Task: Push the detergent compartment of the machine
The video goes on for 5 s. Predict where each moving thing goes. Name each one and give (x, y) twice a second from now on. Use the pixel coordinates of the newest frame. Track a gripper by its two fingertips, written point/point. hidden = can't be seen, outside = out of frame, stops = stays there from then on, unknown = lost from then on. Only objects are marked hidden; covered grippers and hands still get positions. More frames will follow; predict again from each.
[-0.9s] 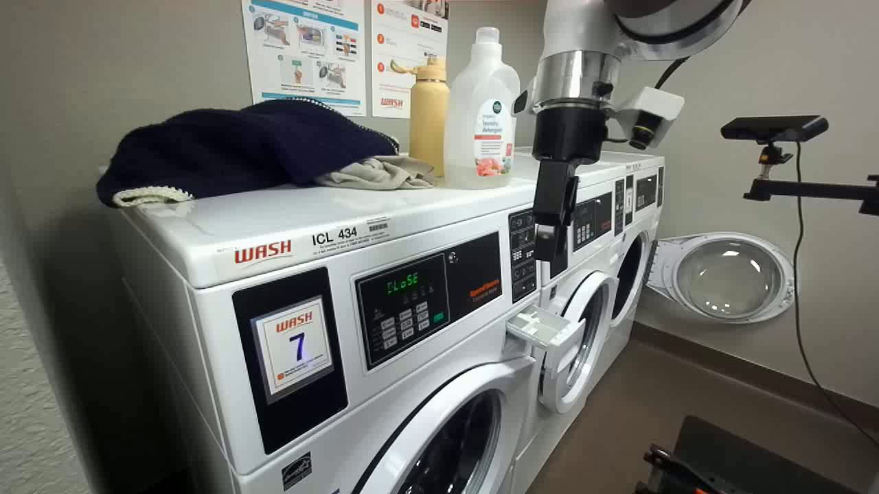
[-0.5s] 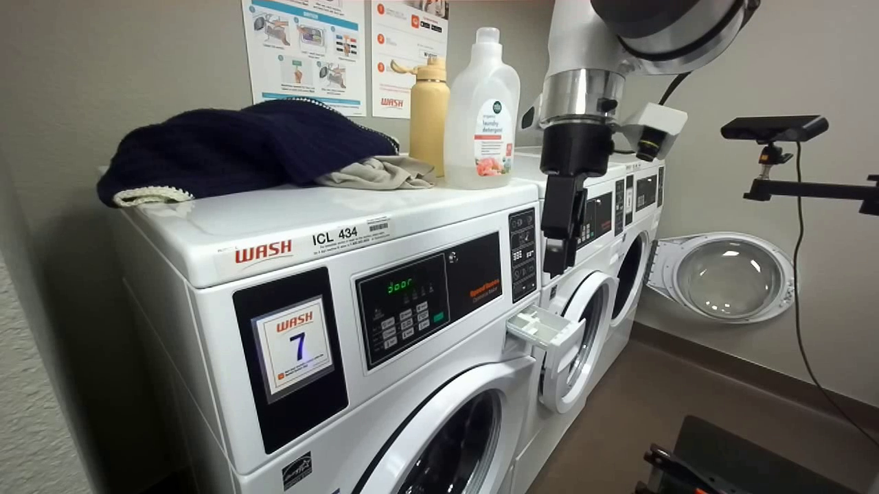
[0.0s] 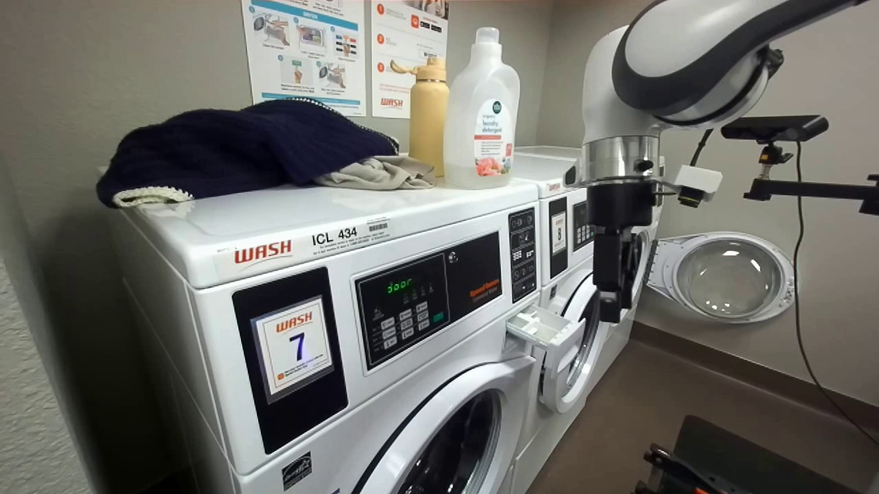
white detergent drawer: (547, 332) (547, 332) (547, 332) (547, 332) (547, 332) (547, 332) (547, 332) (544, 332) (533, 329) (527, 328) (521, 327)
gripper: (620, 308)/(610, 321) (667, 316)/(655, 336) (676, 313)/(661, 333) (678, 326)/(663, 347) (667, 346)/(652, 369) (651, 352)/(639, 377) (631, 352)/(620, 378) (601, 342)/(592, 367) (578, 330)/(568, 354) (572, 323)/(558, 348) (552, 299)/(538, 325)

